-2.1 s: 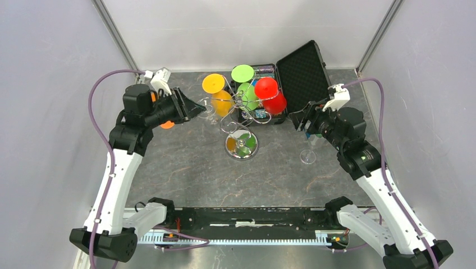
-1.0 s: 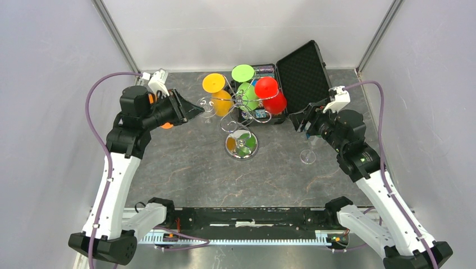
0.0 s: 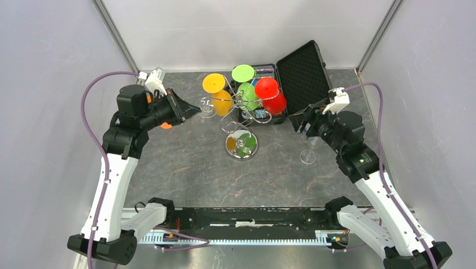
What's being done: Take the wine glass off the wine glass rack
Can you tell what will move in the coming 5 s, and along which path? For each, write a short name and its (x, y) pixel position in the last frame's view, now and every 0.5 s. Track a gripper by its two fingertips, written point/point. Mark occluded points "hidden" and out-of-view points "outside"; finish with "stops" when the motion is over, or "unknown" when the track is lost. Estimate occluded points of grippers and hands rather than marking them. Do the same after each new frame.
clear wine glass: (207, 111) (207, 109) (209, 111) (209, 112) (209, 111) (208, 108) (205, 103) (203, 97) (206, 97) (207, 108) (198, 121)
red wine glass: (271, 97) (271, 97) (271, 97) (271, 97) (271, 97) (271, 97) (271, 98) (268, 105) stops
robot's left gripper: (199, 109)/(200, 109) (201, 103)/(201, 103) (203, 101)/(203, 101) (205, 102)/(206, 101) (208, 104)/(209, 103) (206, 102)/(206, 102) (203, 93)/(203, 93) (196, 91)/(196, 91) (206, 90)/(206, 90) (205, 103)/(205, 103) (191, 113)/(191, 113)
robot's right gripper: (291, 116)/(305, 116) (290, 116)/(304, 117) (289, 117)/(303, 118) (289, 117)/(303, 118) (289, 118)/(303, 119) (289, 118)/(303, 119) (288, 119)/(302, 119) (287, 119)/(302, 120) (288, 118)/(305, 117) (285, 119)/(301, 117) (276, 128)/(285, 119)

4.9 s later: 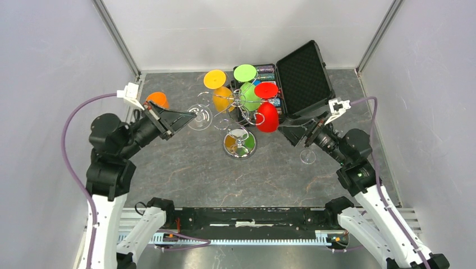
clear wine glass: (199, 119) (193, 128) (200, 134) (204, 132) (212, 129) (247, 114) (234, 107) (232, 106) (232, 106) (230, 104) (224, 97)
robot's left gripper: (195, 113)/(195, 113) (189, 121)/(189, 121) (196, 127)/(196, 127) (197, 126)/(197, 126) (195, 125)/(193, 123) (200, 123)/(200, 119) (205, 118)/(199, 115) (205, 116)/(198, 112) (200, 116)/(193, 112) (202, 114)/(197, 107) (212, 110)/(207, 106)
robot's right gripper: (279, 126)/(290, 121) (237, 143)/(241, 120) (205, 142)/(209, 116) (196, 136)/(196, 129) (203, 128)/(203, 128) (260, 96)/(260, 96) (243, 89)/(243, 89) (244, 86)/(244, 86) (243, 88)/(243, 88) (242, 83)/(242, 83) (234, 80)/(234, 80)

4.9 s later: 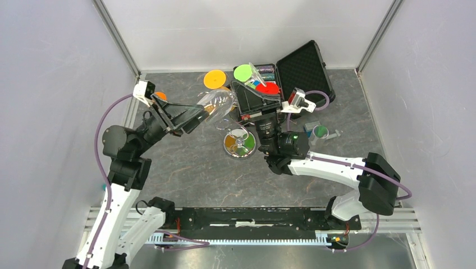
clear wine glass: (225, 97) (222, 97) (222, 98) (220, 97) (211, 90) (182, 76) (168, 104) (170, 134) (161, 134) (154, 135) (150, 135)
robot's left gripper: (209, 109)/(204, 104) (213, 107)/(211, 106) (209, 106)/(207, 105) (208, 105)/(208, 105) (204, 92)/(204, 92) (186, 79)/(186, 79) (172, 110)/(172, 110) (178, 128)/(178, 128) (168, 127)/(168, 127) (159, 128)/(163, 126) (148, 122)/(165, 115)
robot's right gripper: (234, 80)/(234, 80) (236, 79)/(236, 79) (236, 80)/(236, 80) (237, 82)/(237, 82) (242, 86)/(243, 82) (252, 98)/(256, 87) (256, 103)/(277, 90) (275, 103)/(301, 92) (286, 70)/(311, 62) (301, 66)/(319, 66) (298, 70)/(311, 71)

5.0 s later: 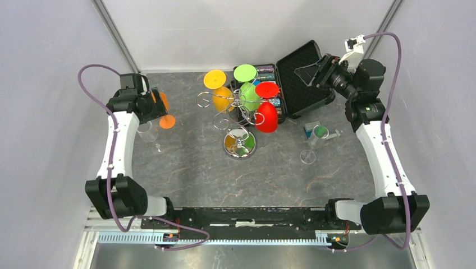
red wine glass: (267, 108) (267, 108) (267, 108) (266, 106) (269, 101) (269, 106) (267, 102) (267, 99) (266, 101) (263, 99) (264, 90)
robot's left gripper: (147, 121)/(164, 114) (143, 111)/(163, 103) (156, 99)/(175, 93) (162, 100)/(180, 95) stops
robot's right gripper: (298, 70)/(311, 71) (289, 81)/(298, 84) (278, 85)/(283, 88) (275, 84)/(275, 84) (276, 81)/(276, 81) (274, 83)/(276, 84) (272, 87)/(272, 87) (277, 83)/(277, 83) (279, 88)/(279, 88) (272, 85)/(272, 85) (274, 73)/(274, 73)

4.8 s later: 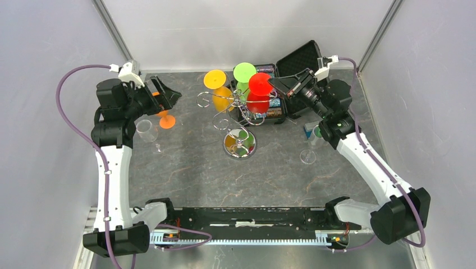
red wine glass: (260, 94) (271, 83) (281, 67) (282, 61) (275, 69) (268, 75) (261, 77) (246, 61) (195, 75) (170, 112) (164, 138)
robot's left gripper: (161, 99)/(179, 94) (170, 95)/(186, 92) (188, 86)/(199, 86) (230, 75)/(235, 76) (249, 63)/(246, 60) (247, 71)/(244, 70) (242, 76)/(242, 76) (239, 67)/(239, 67) (182, 65)/(182, 65) (175, 101)/(175, 101) (177, 139)/(177, 139)
robot's right gripper: (270, 79)/(270, 79) (280, 69)/(280, 69) (300, 55)/(300, 55) (311, 56)/(311, 56) (304, 66)/(304, 66) (306, 68)/(306, 68) (304, 68)/(304, 68) (307, 74)/(301, 76) (324, 84)/(328, 88) (318, 92)/(325, 96) (320, 94)/(327, 98)

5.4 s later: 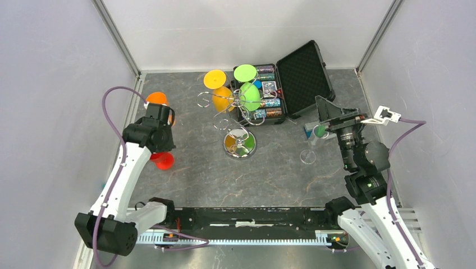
red wine glass: (159, 155) (154, 158) (151, 161) stops
yellow wine glass: (219, 91) (219, 91) (219, 91) (219, 91) (219, 91) (219, 91) (219, 91) (218, 91) (219, 87) (220, 81) (221, 77)
robot's left gripper: (167, 149)/(167, 149) (159, 150)/(159, 150) (153, 153)/(155, 153) (145, 152)/(156, 146) (137, 139)/(159, 127) (167, 89)/(184, 81) (197, 78)/(204, 68) (210, 81)/(212, 76) (211, 78)/(211, 78) (212, 71)/(212, 71) (215, 65)/(215, 65)
robot's right gripper: (318, 96)/(326, 100) (318, 96)/(326, 100) (320, 97)/(329, 101) (318, 97)/(327, 102) (293, 88)/(304, 92) (278, 76)/(287, 79) (281, 86)/(289, 88) (281, 89)/(289, 90) (282, 91)/(289, 93) stops

